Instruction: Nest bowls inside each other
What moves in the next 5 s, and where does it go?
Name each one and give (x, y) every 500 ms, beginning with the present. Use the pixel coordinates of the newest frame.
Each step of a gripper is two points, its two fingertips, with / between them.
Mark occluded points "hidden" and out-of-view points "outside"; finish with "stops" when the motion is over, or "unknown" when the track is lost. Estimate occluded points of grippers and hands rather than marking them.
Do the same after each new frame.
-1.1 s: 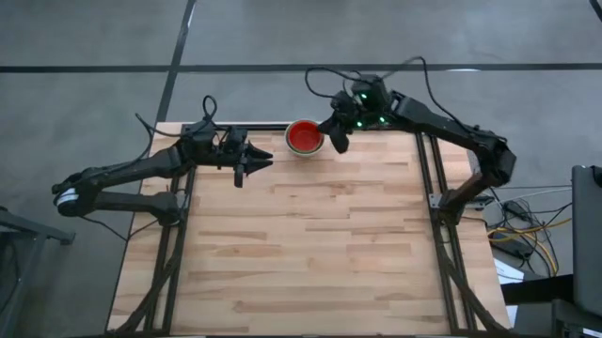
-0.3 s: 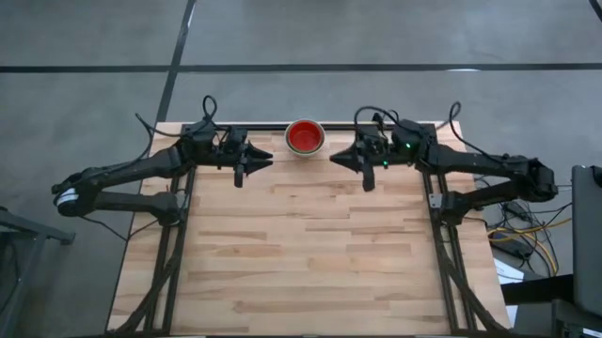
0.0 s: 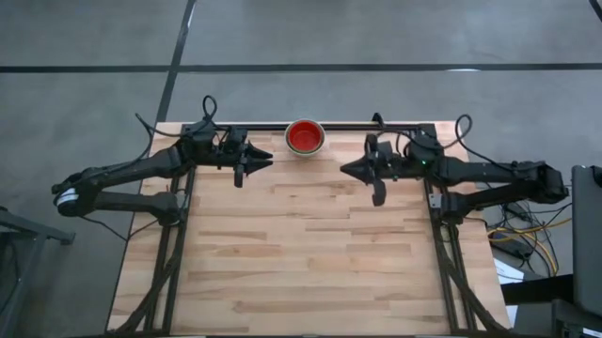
robot's left gripper: (272, 156)/(272, 162) (272, 156)/(272, 162) (272, 156)/(272, 162) (272, 156)/(272, 162) (272, 156)/(272, 162) (272, 156)/(272, 162) (262, 179)/(258, 185) (247, 180)/(244, 187) (243, 191)/(239, 198) (243, 195)/(239, 202) (239, 199)/(236, 206)
robot's right gripper: (341, 167)/(341, 167) (361, 173)/(361, 173) (375, 179)/(375, 179) (375, 186)/(375, 186) (381, 187)/(381, 187) (386, 185)/(386, 185) (389, 185)/(389, 185) (389, 185)/(389, 185) (389, 185)/(389, 185) (389, 185)/(389, 185) (385, 188)/(385, 188)

